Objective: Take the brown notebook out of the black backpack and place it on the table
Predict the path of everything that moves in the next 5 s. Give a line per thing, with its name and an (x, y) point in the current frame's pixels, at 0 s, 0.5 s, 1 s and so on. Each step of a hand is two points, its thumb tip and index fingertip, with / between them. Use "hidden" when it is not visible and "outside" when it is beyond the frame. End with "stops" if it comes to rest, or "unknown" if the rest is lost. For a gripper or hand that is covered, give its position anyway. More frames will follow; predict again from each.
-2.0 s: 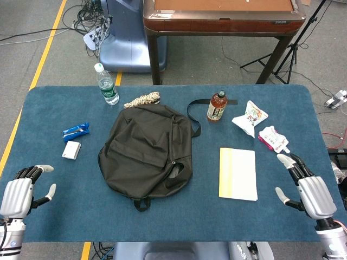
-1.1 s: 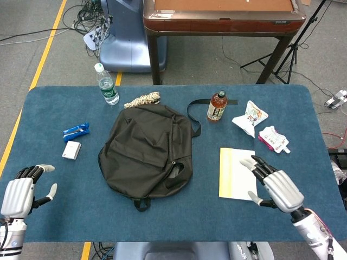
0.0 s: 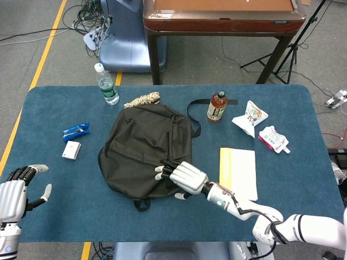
left robot hand: (50, 185)/(48, 168) (49, 185)/(47, 169) (47, 186)/(44, 170) (44, 187)/(42, 171) (44, 186)/(42, 170) (57, 178)/(57, 162) (84, 174)/(88, 160) (108, 178)/(113, 168) (123, 182)/(129, 172) (132, 179)/(137, 163) (137, 176)/(143, 159)
right robot hand: (175, 196)/(156, 178) (163, 194)/(143, 179) (157, 193)/(137, 179) (152, 190)/(138, 178) (150, 180)/(143, 173) (161, 155)/(159, 145) (174, 143)/(176, 132) (162, 138)/(164, 127) (157, 136)/(158, 125) (157, 136)/(158, 125) (162, 138)/(164, 127)

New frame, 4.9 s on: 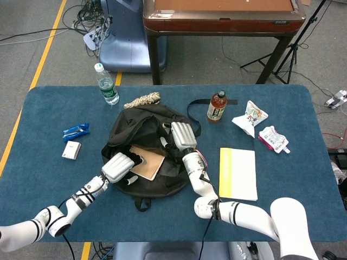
brown spiral notebook: (145, 159) (145, 159) (145, 159) (146, 158) (147, 157) (149, 156) (148, 153) (147, 152) (144, 153) (132, 156) (114, 154)
left robot hand: (137, 177)/(143, 160) (136, 175)/(145, 156) (135, 176)/(147, 154) (137, 174)/(149, 153) (141, 172)/(150, 153) (143, 170)/(148, 153) (142, 163)/(145, 153) (141, 160)/(143, 154) (134, 163)/(136, 156) (117, 165)/(118, 158) (96, 159)/(97, 153)
right robot hand: (162, 138)/(163, 127) (164, 139)/(165, 127) (165, 139)/(167, 127) (165, 139)/(167, 128) (165, 140)/(166, 128) (164, 140)/(166, 129) (164, 140)/(166, 128) (165, 138)/(167, 126) (166, 137)/(168, 126) (168, 137)/(170, 126) (169, 140)/(171, 128)

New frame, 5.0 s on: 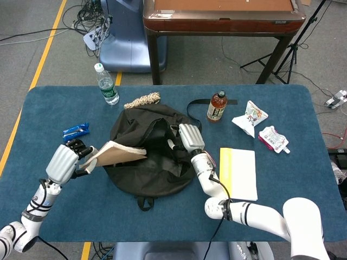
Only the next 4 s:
brown spiral notebook: (114, 154) (106, 145) (97, 142) (89, 140) (81, 137) (84, 134) (96, 133) (108, 143) (119, 158)
left robot hand: (96, 159)/(97, 153) (86, 148)/(87, 141) (76, 144)/(77, 137) (67, 144)/(68, 138) (59, 141)/(60, 134) (64, 137)/(65, 130) (79, 135)/(81, 129) (100, 147)/(102, 140) (107, 159)/(108, 137)
right robot hand: (169, 140)/(171, 128) (168, 150)/(171, 137) (172, 149)/(175, 138) (174, 145)/(177, 134) (174, 151)/(174, 138) (172, 171)/(160, 152) (180, 176)/(165, 150) (198, 169)/(184, 139) (221, 162)/(211, 129)

